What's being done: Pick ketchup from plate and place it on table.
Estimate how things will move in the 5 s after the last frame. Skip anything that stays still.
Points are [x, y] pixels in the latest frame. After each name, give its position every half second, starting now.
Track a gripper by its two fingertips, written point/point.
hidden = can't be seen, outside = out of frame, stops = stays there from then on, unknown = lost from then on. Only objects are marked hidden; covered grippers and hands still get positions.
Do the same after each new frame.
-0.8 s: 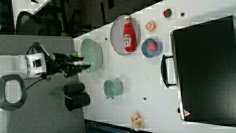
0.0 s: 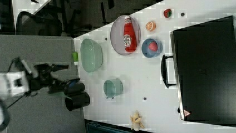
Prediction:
red ketchup bottle: [129, 36] [129, 36] [129, 36] [129, 36] [129, 35] [129, 34] [125, 34] [110, 35] [94, 35] [97, 46] [108, 60]
black two-finger gripper: [69, 67]/[80, 79] [88, 60]/[97, 69] [108, 53]/[113, 58] [126, 46]/[128, 48] [129, 43]/[132, 44] [132, 39]/[135, 41] [131, 37]/[134, 38] [115, 39]/[119, 40] [100, 41]/[105, 42] [102, 52]/[107, 54] [113, 68]/[117, 70]

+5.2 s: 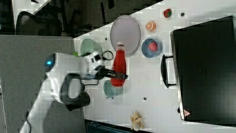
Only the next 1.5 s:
red ketchup bottle: [119, 67] [131, 69] [137, 69] [142, 69]
black two-finger gripper: [124, 75]/[128, 77] [133, 77]/[138, 79] [137, 77]/[141, 79] [140, 77]/[143, 79]

